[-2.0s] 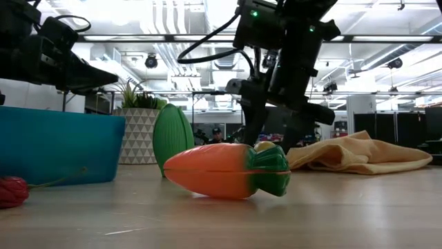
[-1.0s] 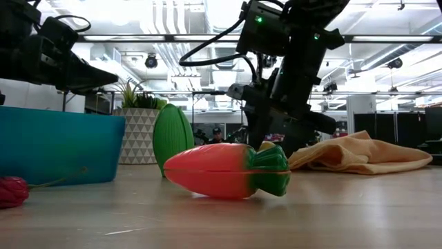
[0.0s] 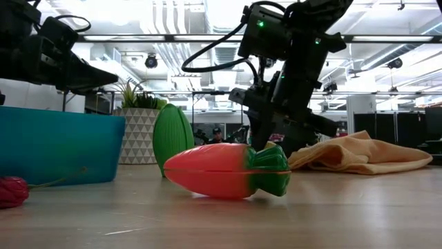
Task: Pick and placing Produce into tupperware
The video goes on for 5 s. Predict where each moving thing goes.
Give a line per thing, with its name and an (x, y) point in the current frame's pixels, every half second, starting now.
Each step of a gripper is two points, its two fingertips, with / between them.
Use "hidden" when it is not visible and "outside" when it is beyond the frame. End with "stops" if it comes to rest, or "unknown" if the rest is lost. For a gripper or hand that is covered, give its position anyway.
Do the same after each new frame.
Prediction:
yellow toy lemon: (269, 154) (269, 154) (268, 153) (256, 142) (237, 126) (225, 111) (225, 110) (225, 109) (225, 104) (224, 101) (202, 67)
right gripper: (257, 154)/(282, 161) (257, 153)/(282, 161) (256, 152)/(281, 160) (242, 142)/(267, 149) (225, 129)/(246, 134) (217, 118)/(233, 117) (223, 120)/(230, 112) (227, 122)/(227, 105) (231, 119)/(224, 97) (232, 116)/(223, 92) (202, 77)/(207, 64)

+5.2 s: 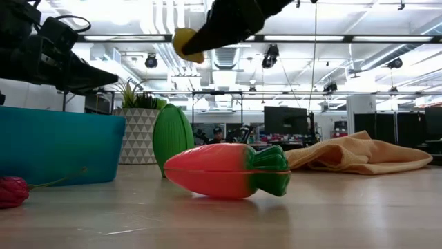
yellow toy lemon: (188, 45) (178, 16) (184, 17) (188, 18) (201, 18) (221, 17) hidden hidden (228, 19) (224, 22) (183, 17)
right gripper: (184, 52)/(195, 46) (166, 13)/(186, 26) (173, 14)/(191, 28) (177, 15)/(193, 29) (192, 13)/(207, 31) (215, 8)/(228, 26) (218, 3)/(230, 10) (219, 0)/(231, 0) (217, 8)/(230, 19) (213, 16)/(227, 34) (169, 11)/(187, 32)

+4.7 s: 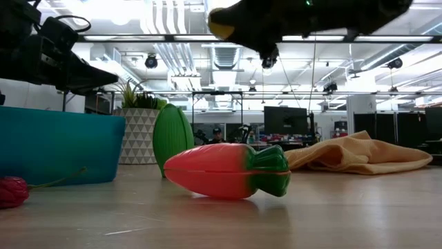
yellow toy lemon: (222, 24) (156, 20) (96, 45) (80, 69) (79, 89) (88, 102) (90, 104) hidden hidden hidden hidden
right gripper: (211, 17)/(224, 35) (140, 14)/(160, 35) (76, 40)/(101, 59) (60, 69)/(87, 82) (59, 93)/(86, 101) (68, 107)/(94, 110) (70, 109)/(95, 112) (69, 108)/(98, 111) (61, 73)/(89, 86) (52, 30)/(78, 53) (107, 41)/(123, 53)

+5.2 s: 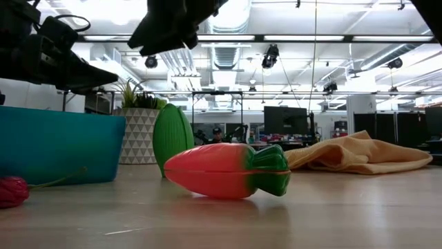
right gripper: (129, 45)/(142, 53) (162, 27)/(174, 39) (182, 101)/(191, 107) (177, 137)/(188, 141) (178, 152)/(191, 154) (180, 156)/(192, 156) (182, 157)/(191, 157) (181, 153)/(191, 153) (176, 127)/(186, 128) (161, 56)/(172, 57) (147, 0)/(160, 0)

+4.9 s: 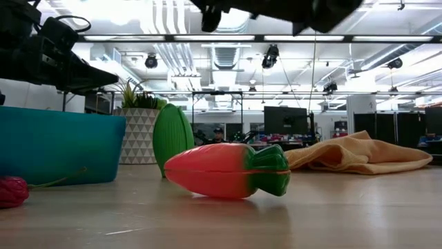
small pinkish-red toy produce: hidden hidden (91, 30) (59, 76) (73, 106) hidden hidden hidden hidden hidden hidden
right gripper: (148, 0)/(161, 0) (133, 4)/(147, 6) (84, 28)/(101, 38) (54, 76)/(71, 82) (66, 105)/(83, 109) (69, 113)/(89, 116) (70, 116)/(95, 118) (72, 118)/(100, 120) outside outside outside

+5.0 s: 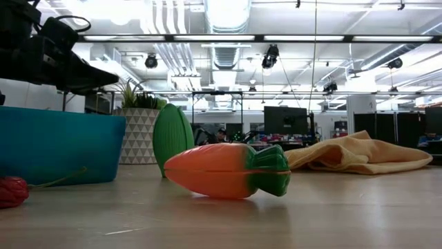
orange toy carrot with green top: (227, 171) (227, 171) (227, 171) (227, 171) (227, 171) (227, 171) (235, 171) (242, 172) (249, 172) (243, 171) (236, 170)
right gripper: outside (186, 0)/(200, 0) outside outside (176, 17)/(197, 71) (186, 90)/(207, 118) (190, 115)/(211, 133) (193, 139)/(216, 148) (197, 164)/(220, 163) (226, 146)/(223, 145) (255, 128)/(225, 127)

